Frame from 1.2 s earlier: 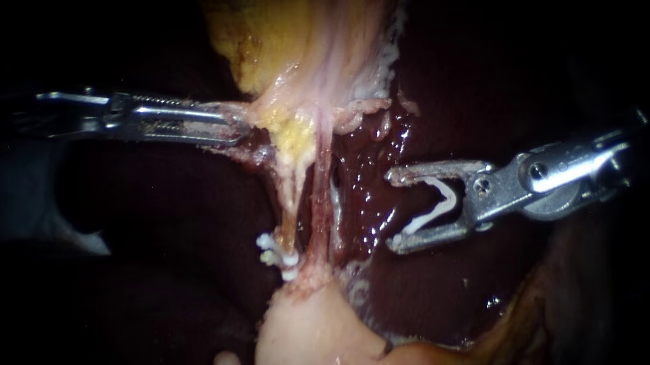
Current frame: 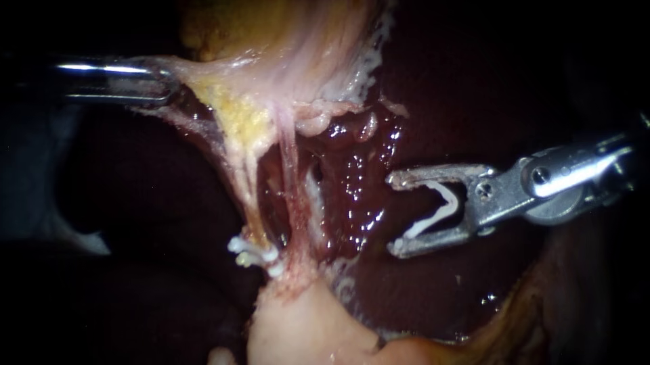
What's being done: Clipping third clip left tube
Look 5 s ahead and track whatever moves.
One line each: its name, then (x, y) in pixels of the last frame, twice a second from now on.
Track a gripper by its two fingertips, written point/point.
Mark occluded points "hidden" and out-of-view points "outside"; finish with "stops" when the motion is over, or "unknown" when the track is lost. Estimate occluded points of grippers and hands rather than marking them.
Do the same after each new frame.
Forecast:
white surgical clip: (433, 209) (395, 212) (358, 214) (321, 217) (304, 209) (281, 208) (258, 204) (249, 202) (247, 196) (244, 191) (242, 189)
left gripper: (177, 80)/(174, 95) (179, 78)/(176, 93) (182, 75)/(179, 91) (185, 73)/(182, 88) (185, 72)/(182, 88) (186, 71)/(183, 87) stops
right gripper: (389, 179)/(391, 249) (354, 184)/(353, 251) (320, 189)/(316, 253) (285, 194)/(278, 254) (272, 187)/(260, 244) (255, 184)/(235, 245) (225, 180)/(212, 239) (208, 179)/(201, 234) (205, 176)/(196, 229) (202, 177)/(191, 218) (198, 181)/(189, 207)

